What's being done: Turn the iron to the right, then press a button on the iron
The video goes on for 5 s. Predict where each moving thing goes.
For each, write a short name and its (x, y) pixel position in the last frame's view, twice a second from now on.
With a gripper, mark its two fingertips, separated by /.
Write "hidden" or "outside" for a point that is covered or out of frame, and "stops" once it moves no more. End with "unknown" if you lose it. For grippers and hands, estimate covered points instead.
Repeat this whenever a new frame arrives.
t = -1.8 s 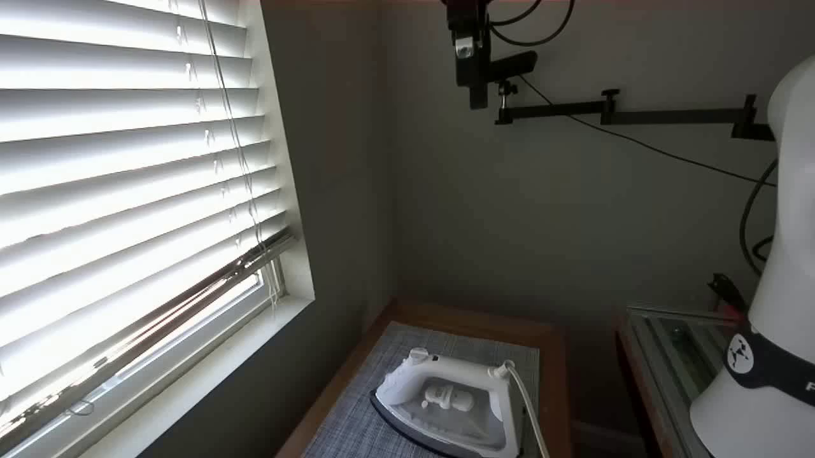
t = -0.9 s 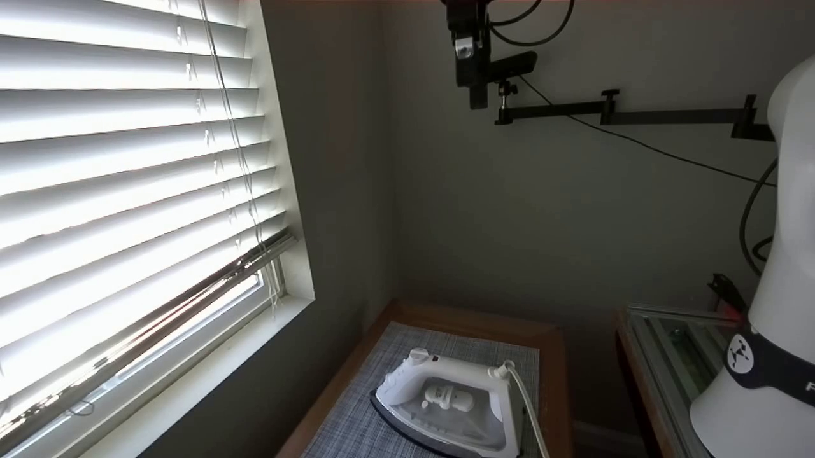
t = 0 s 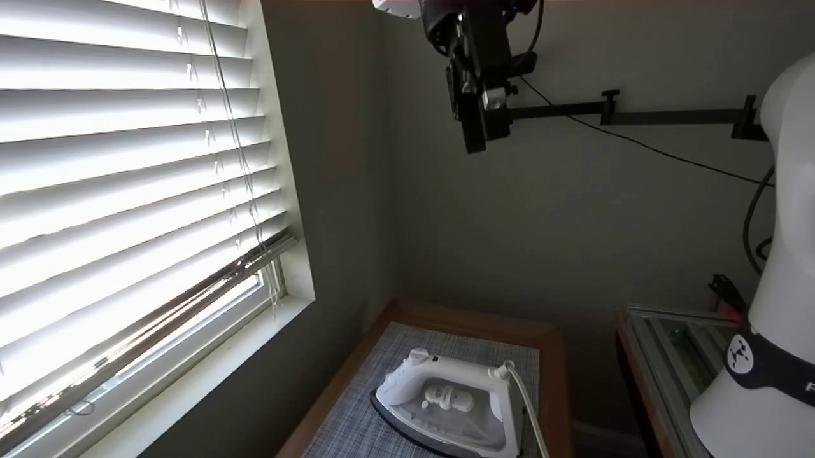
gripper: (477, 151)/(494, 140) (472, 201)/(518, 211) (439, 233)/(494, 251) (435, 236)/(495, 252) (440, 262)/(512, 266) (415, 281)/(487, 275) (417, 308)/(484, 298) (412, 344)/(475, 335) (430, 357)/(488, 341) (433, 364)/(489, 346) (437, 363)/(491, 342)

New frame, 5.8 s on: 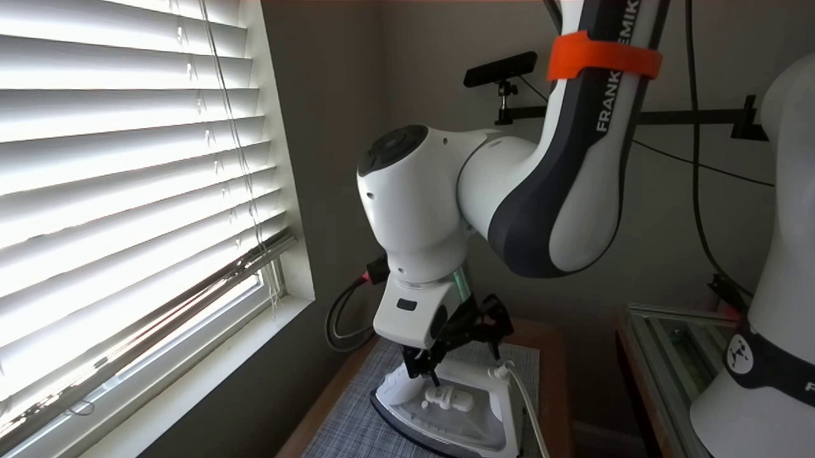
white clothes iron: (452, 407) (452, 407) (452, 407) (454, 408) (456, 408) (461, 411) (467, 417) (462, 419) (450, 414) (441, 409) (442, 412)
gripper: (437, 379)/(490, 354) (433, 380)/(483, 353) (433, 384)/(482, 356) (438, 386)/(475, 364) (437, 384)/(470, 365) (446, 381)/(464, 371) (471, 392)/(471, 392) (474, 402)/(474, 402) (464, 394)/(464, 394) (459, 391)/(459, 391) (450, 392)/(466, 395)

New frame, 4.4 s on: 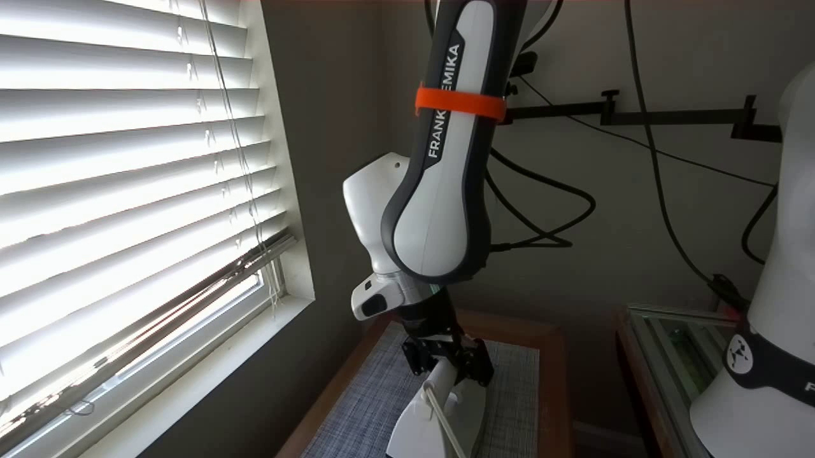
gripper: (459, 390)/(459, 390) (453, 392)/(463, 394) (433, 381)/(470, 386) (434, 334)/(485, 336) (442, 302)/(493, 309) (445, 301)/(495, 309) (428, 313)/(461, 338) (429, 323)/(436, 348) (448, 321)/(447, 328) (461, 332)/(461, 332) (463, 338)/(463, 338)

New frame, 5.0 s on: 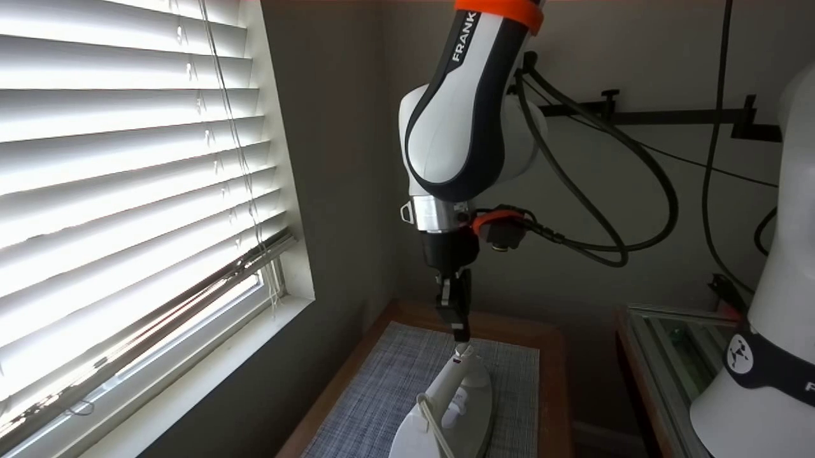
gripper: (463, 338)/(463, 338) (461, 343)/(461, 343) (461, 344)/(461, 345) (459, 345)/(459, 346) (458, 346)/(458, 346) (456, 349)/(456, 350) (454, 351)/(454, 351) (453, 350)/(453, 350) (448, 339)/(448, 340) (437, 312)/(435, 320) (432, 278)/(423, 301)

